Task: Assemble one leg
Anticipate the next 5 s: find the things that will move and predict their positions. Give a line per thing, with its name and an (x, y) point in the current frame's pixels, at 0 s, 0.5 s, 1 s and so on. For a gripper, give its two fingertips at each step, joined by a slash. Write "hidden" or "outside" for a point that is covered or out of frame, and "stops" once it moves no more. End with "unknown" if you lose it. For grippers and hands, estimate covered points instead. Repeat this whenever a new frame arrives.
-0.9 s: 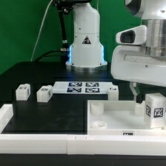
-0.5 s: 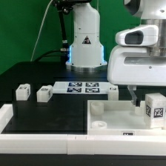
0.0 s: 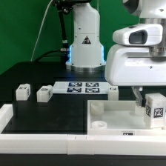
gripper: (145, 106)/(163, 106) (150, 104)/(165, 107) (150, 104)/(159, 109) (149, 103)/(163, 111) (141, 104)/outside (140, 107)/outside (148, 108)/(162, 108) (147, 106)/(160, 110) (152, 106)/(157, 111) (151, 104)/(161, 114) (147, 105)/outside

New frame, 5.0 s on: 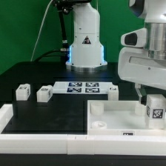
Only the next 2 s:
white leg with tags: (155, 113) (155, 113) (155, 112) (152, 112) (136, 110)
white square tabletop: (124, 118) (124, 118) (123, 117) (121, 115) (114, 109)
gripper: (147, 105)/outside (144, 107)/outside (141, 107)/outside (145, 108)/(160, 109) (132, 104)/(144, 109)

